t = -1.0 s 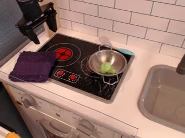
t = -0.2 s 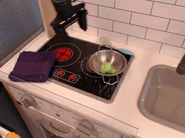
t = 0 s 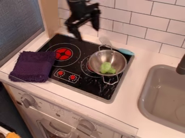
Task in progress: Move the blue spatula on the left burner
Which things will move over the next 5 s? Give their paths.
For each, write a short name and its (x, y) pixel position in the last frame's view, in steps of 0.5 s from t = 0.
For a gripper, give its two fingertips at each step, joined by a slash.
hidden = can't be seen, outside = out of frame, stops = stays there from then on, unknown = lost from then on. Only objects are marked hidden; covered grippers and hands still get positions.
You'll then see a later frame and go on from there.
spatula with blue handle: (116, 48) (116, 48) (116, 48) (116, 48) (116, 48) (115, 48) (114, 48) (112, 38) (106, 21) (74, 23) (61, 38)
steel pot with two handles: (108, 63) (108, 63) (108, 63) (106, 64) (105, 66) stops
black robot gripper: (80, 40)/(97, 30) (114, 43)/(131, 34) (131, 49)/(149, 42) (124, 54)/(141, 48) (115, 57)/(131, 52) (116, 57)/(127, 53) (118, 56)/(125, 53) (116, 48)/(123, 44) (109, 32)/(117, 27) (79, 34)/(86, 29) (64, 48)/(72, 44)

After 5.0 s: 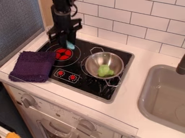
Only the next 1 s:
spatula with blue handle: (61, 38) (60, 43) (60, 48)
black robot gripper: (64, 48)/(72, 44) (63, 52)/(75, 47) (62, 56)/(77, 50)

